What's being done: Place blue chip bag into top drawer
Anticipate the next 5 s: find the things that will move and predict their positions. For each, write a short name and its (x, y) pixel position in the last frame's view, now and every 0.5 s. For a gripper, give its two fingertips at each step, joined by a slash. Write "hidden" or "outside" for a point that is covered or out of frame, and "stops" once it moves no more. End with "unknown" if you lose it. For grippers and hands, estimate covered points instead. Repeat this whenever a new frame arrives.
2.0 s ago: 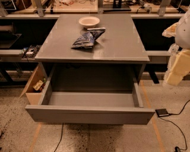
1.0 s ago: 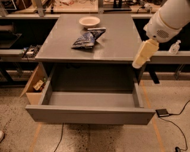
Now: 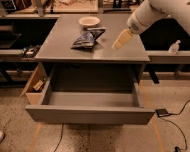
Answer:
blue chip bag: (88, 39) (88, 39) (88, 39) (88, 39) (88, 39) (88, 39) (87, 39) (89, 39) (97, 39) (103, 42) (109, 45)
gripper with yellow fingers: (114, 49)/(115, 43) (106, 49)/(107, 41) (98, 49)/(99, 40) (90, 50)/(91, 39) (83, 50)/(85, 38) (80, 51)/(82, 38) (83, 50)/(85, 39) (89, 47)/(90, 42) (97, 46)/(98, 42) (102, 48)/(103, 44) (107, 50)/(108, 46)

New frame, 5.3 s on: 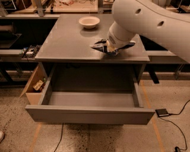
blue chip bag: (113, 47) (124, 58) (129, 68) (127, 77) (118, 84) (113, 88) (111, 90) (109, 91) (104, 95) (99, 98) (97, 99)
gripper with yellow fingers: (111, 52)/(112, 48) (121, 63)/(122, 59) (126, 71)/(127, 67) (125, 78)/(126, 73) (115, 86)/(117, 82) (110, 89)/(111, 85) (108, 90)/(110, 85) (105, 91)/(108, 85) (99, 94)/(103, 85) (93, 96)/(98, 86) (97, 94)/(100, 85)

